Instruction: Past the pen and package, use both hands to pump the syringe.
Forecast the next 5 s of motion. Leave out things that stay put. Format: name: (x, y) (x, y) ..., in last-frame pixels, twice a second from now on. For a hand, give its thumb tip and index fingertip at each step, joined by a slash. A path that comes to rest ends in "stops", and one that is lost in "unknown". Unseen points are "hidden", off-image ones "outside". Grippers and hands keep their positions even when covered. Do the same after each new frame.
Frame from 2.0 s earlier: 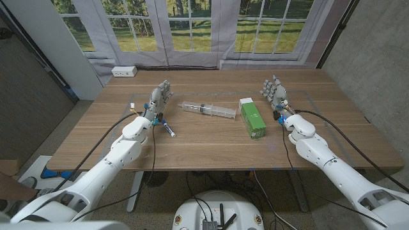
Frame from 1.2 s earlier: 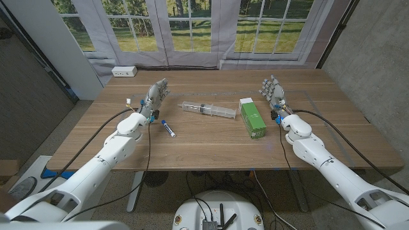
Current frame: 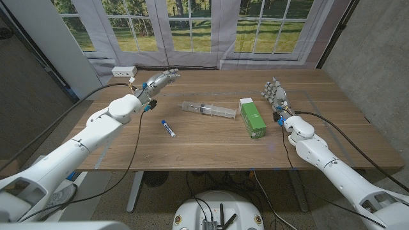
left robot hand: (180, 75)/(177, 70) (189, 77)/(187, 68) (192, 84)/(193, 70) (194, 89)/(197, 73) (194, 95)/(201, 77) (195, 100)/(205, 84) (195, 105)/(206, 90) (196, 110)/(207, 94) (197, 115)/(208, 99) (197, 116)/(206, 103) (196, 117)/(204, 105)

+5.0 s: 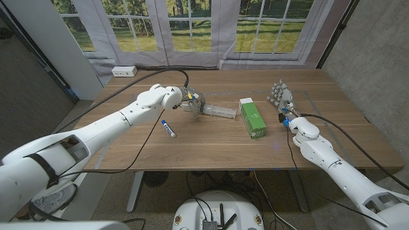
large clear plastic syringe: (208, 110) (208, 110) (208, 111) (208, 111) (208, 110) (210, 105) (210, 100) (211, 95) (215, 91) (218, 88) (222, 85)
left robot hand: (196, 117)/(204, 105) (196, 116)/(203, 106) (196, 116)/(203, 107) (196, 115)/(203, 107) (196, 114)/(203, 106) (196, 110)/(203, 102) (196, 105)/(202, 97) (197, 101)/(202, 92) (201, 99)/(205, 90) (205, 97)/(208, 87) (209, 96)/(210, 85)
right robot hand: (281, 80)/(273, 85) (281, 80)/(273, 85) (281, 79)/(273, 84) (281, 79)/(273, 84) (280, 78)/(273, 83) (280, 77)/(273, 82) (279, 75)/(273, 80) (279, 73)/(273, 77) (278, 71)/(275, 72) (278, 70)/(276, 68) (279, 68)/(279, 63)

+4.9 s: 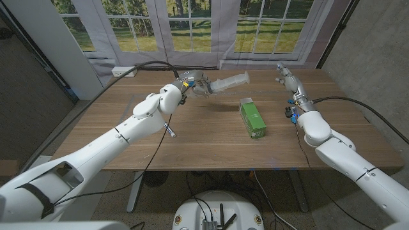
large clear plastic syringe: (221, 85) (223, 85) (226, 85) (227, 85) (228, 86) (230, 87) stops
left robot hand: (208, 96)/(210, 85) (212, 98)/(213, 86) (215, 99)/(216, 87) (218, 100)/(217, 88) (220, 102)/(218, 88) (221, 103)/(219, 90) (222, 104)/(220, 91) stops
right robot hand: (278, 68)/(278, 64) (281, 67)/(281, 62) (282, 65)/(281, 60) (281, 65)/(279, 58) (278, 65)/(275, 58) (273, 65)/(270, 59) (267, 67)/(265, 62) (261, 70)/(259, 65) (256, 73)/(254, 68) (253, 75)/(251, 70) (251, 75)/(249, 70)

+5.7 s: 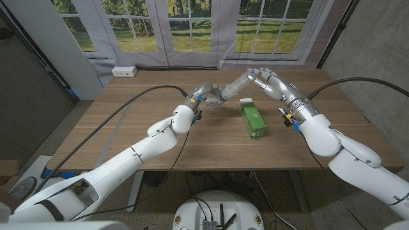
large clear plastic syringe: (228, 91) (227, 92) (225, 93) (225, 94) (224, 95) stops
right robot hand: (249, 76)/(247, 70) (245, 77)/(244, 71) (243, 78)/(241, 72) (240, 80)/(239, 74) (238, 83)/(237, 77) (236, 85)/(235, 79) (233, 88)/(232, 83) (230, 90)/(230, 84) (230, 89)/(229, 84) (233, 86)/(232, 81) (236, 83)/(235, 79)

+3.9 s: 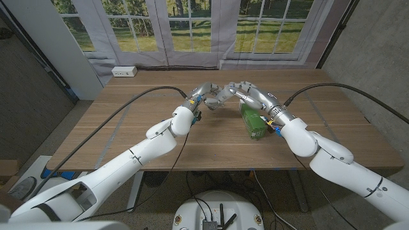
large clear plastic syringe: (221, 97) (222, 97) (222, 96) (222, 96) (220, 95) (215, 96) (208, 95) (204, 96) (202, 98) (200, 100) (199, 102)
left robot hand: (223, 105)/(221, 91) (223, 105)/(221, 90) (223, 105)/(221, 90) (223, 105)/(221, 90) (219, 105)/(218, 90) (213, 105)/(212, 90) (206, 104)/(206, 90) (201, 105)/(204, 91) (199, 106)/(203, 93) (196, 107)/(202, 95) (195, 110)/(202, 98)
right robot hand: (229, 89)/(229, 84) (232, 87)/(232, 82) (235, 84)/(235, 79) (239, 81)/(238, 77) (243, 77)/(243, 73) (249, 72)/(247, 68) (254, 66)/(253, 63) (261, 63)/(259, 59) (265, 65)/(264, 60) (267, 68)/(268, 63) (270, 70)/(271, 65)

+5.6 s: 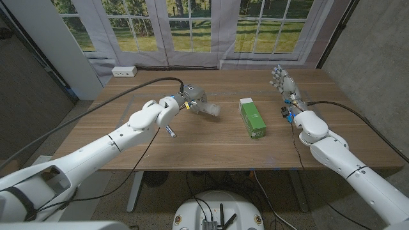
large clear plastic syringe: (202, 107) (204, 111) (206, 114) stops
left robot hand: (197, 114)/(205, 103) (199, 118)/(207, 107) (201, 121)/(208, 111) (202, 122)/(209, 111) (202, 122)/(210, 111) (202, 124)/(210, 110) (202, 125)/(210, 109) (201, 124)/(209, 108) (201, 119)/(208, 104) (201, 113)/(205, 98) (201, 107)/(203, 92)
right robot hand: (279, 65)/(274, 69) (281, 69)/(275, 73) (283, 73)/(275, 77) (282, 76)/(275, 80) (282, 78)/(273, 83) stops

